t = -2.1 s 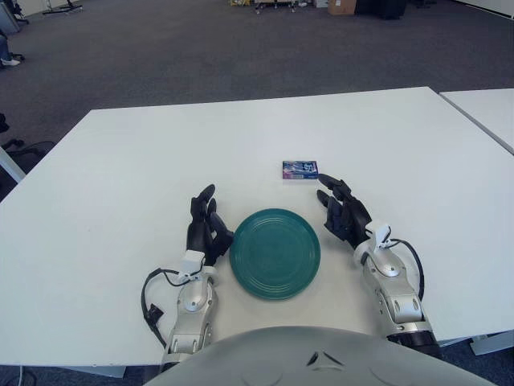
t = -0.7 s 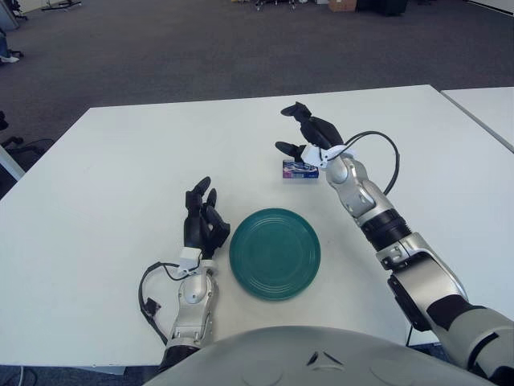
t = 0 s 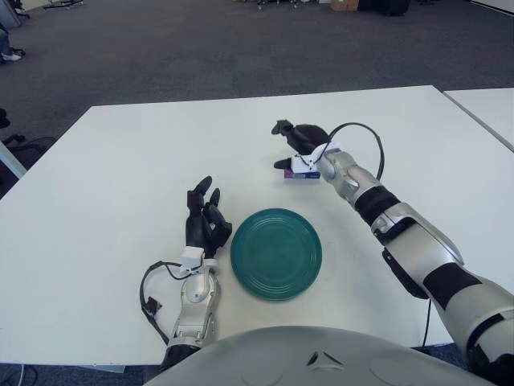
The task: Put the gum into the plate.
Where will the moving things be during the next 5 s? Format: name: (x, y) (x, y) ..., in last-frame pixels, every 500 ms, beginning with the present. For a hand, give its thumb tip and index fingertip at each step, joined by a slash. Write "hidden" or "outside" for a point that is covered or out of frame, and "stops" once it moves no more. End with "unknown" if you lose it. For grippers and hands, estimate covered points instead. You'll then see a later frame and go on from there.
blue and purple gum pack: (300, 170) (300, 170) (300, 170) (302, 167) (304, 166) (306, 168) (309, 170) (312, 173) (311, 171) (302, 163) (294, 166)
right robot hand: (274, 165)/(272, 133) (285, 185)/(282, 153) (288, 192)/(285, 158) (291, 191)/(288, 159) (292, 189)/(291, 160) (291, 188)/(293, 162) (290, 186)/(295, 164) (290, 186)/(297, 167) (289, 183)/(295, 165) (283, 178)/(284, 159) (280, 189)/(272, 166)

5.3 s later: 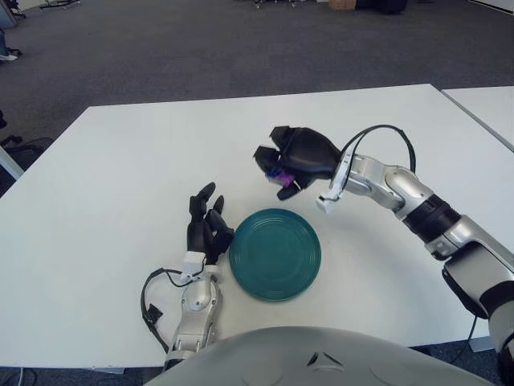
blue and purple gum pack: (290, 167) (288, 210) (294, 240) (295, 253) (295, 260) (292, 260) (290, 259) (291, 258) (287, 257) stops
right robot hand: (279, 196)/(265, 170) (285, 245)/(257, 217) (298, 277)/(262, 253) (304, 291)/(264, 268) (308, 299)/(265, 277) (303, 299)/(261, 276) (298, 299)/(255, 273) (299, 299)/(255, 272) (303, 296)/(255, 273) (303, 280)/(255, 255) (298, 255)/(254, 224)

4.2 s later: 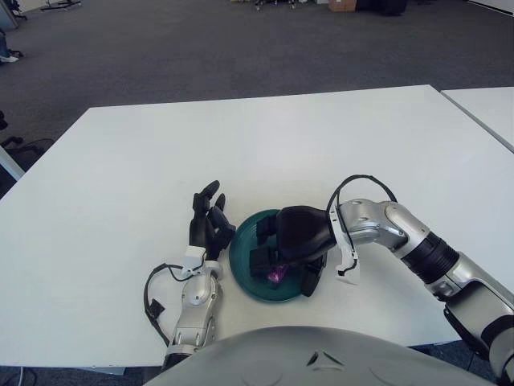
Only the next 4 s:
left robot hand: (215, 207)/(218, 181) (214, 212)/(217, 186) (214, 218)/(217, 191) (213, 224)/(217, 195) (211, 225)/(216, 197) (210, 227)/(214, 198) (208, 228)/(213, 199) (202, 230)/(208, 201) (202, 231)/(206, 203)
right robot hand: (305, 294)/(255, 273) (301, 270)/(255, 242) (297, 246)/(254, 211) (292, 221)/(253, 180) (301, 212)/(272, 175) (309, 202)/(292, 170) (317, 193)/(311, 165) (333, 187)/(331, 158) (333, 189)/(324, 166)

